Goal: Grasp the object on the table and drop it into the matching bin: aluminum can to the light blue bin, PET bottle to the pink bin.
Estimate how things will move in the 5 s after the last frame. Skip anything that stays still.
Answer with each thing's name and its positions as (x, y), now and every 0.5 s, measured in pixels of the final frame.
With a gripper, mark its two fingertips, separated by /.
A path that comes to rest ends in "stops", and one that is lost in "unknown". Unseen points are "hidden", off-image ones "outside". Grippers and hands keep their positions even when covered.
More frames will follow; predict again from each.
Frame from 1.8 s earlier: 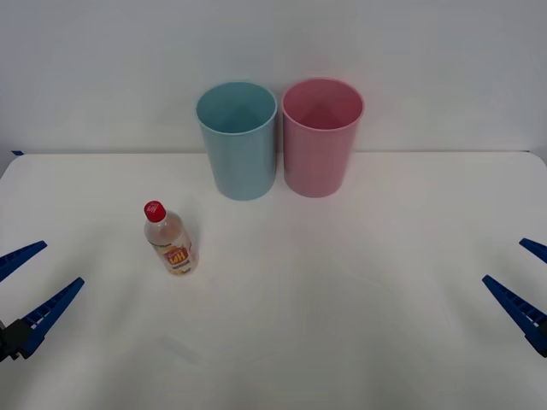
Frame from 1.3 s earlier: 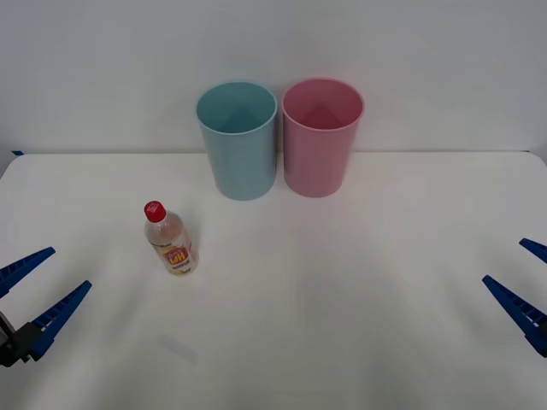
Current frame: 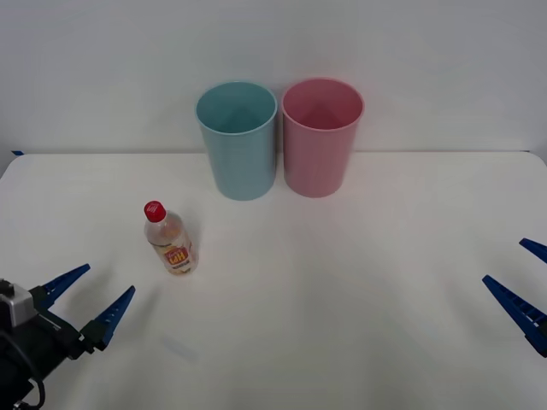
PET bottle with red cap: (170, 240) (170, 240) (170, 240) (170, 240) (170, 238) (171, 235) (171, 230) (169, 216) (157, 184) (133, 143) (164, 100)
robot's left gripper: (130, 289)/(89, 268) (153, 278)/(112, 260) (170, 266)/(130, 246) (186, 252)/(146, 233) (202, 240)/(162, 221) (195, 234)/(172, 224) (188, 230)/(178, 226) (187, 216)/(178, 212) (177, 181)/(167, 177) (154, 138)/(145, 136) (177, 91)/(169, 89)

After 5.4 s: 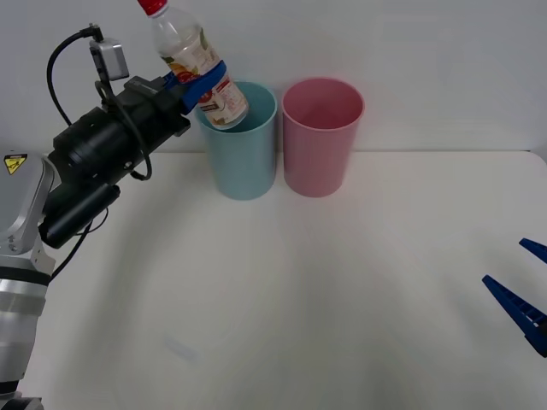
PET bottle with red cap: (197, 65) (248, 47) (295, 32) (322, 31) (332, 61) (321, 132) (321, 138) stops
robot's left gripper: (219, 61)/(210, 58) (271, 38)/(262, 35) (316, 31)/(305, 27) (347, 30)/(335, 26) (363, 36)/(331, 24) (366, 40)/(317, 23) (341, 46)/(296, 29) (283, 64)/(241, 47) (195, 100)/(156, 80) (124, 160)/(88, 129) (85, 206)/(50, 170)

